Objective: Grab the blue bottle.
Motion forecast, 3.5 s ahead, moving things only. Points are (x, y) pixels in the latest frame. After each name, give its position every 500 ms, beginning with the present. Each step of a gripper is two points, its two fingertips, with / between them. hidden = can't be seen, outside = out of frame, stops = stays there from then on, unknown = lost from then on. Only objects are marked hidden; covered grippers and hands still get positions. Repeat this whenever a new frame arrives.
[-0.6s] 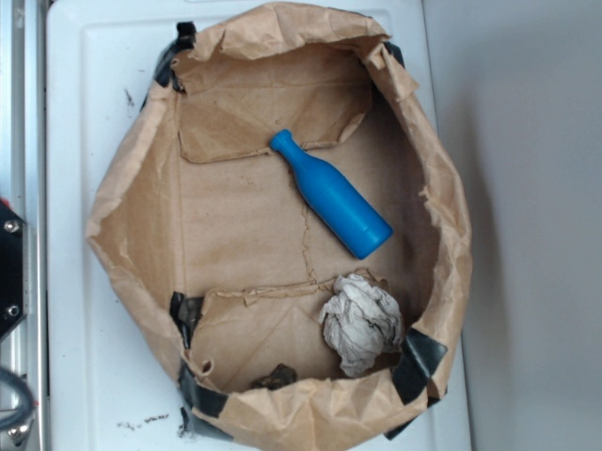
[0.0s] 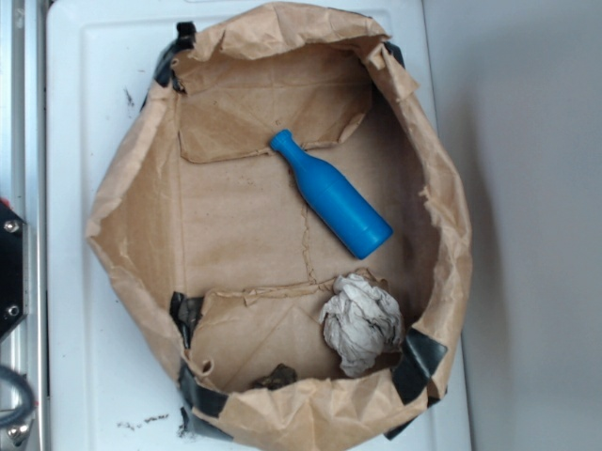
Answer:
blue plastic bottle: (336, 198) (336, 198) (336, 198) (336, 198) (336, 198) (335, 198) (334, 195) (351, 187)
robot's right gripper: outside (38, 154)/(11, 296) (250, 115)/(197, 224) (330, 154)/(265, 227) (351, 157)/(285, 224) (359, 147)/(296, 211) (356, 184)/(298, 234) (355, 187)/(311, 227)

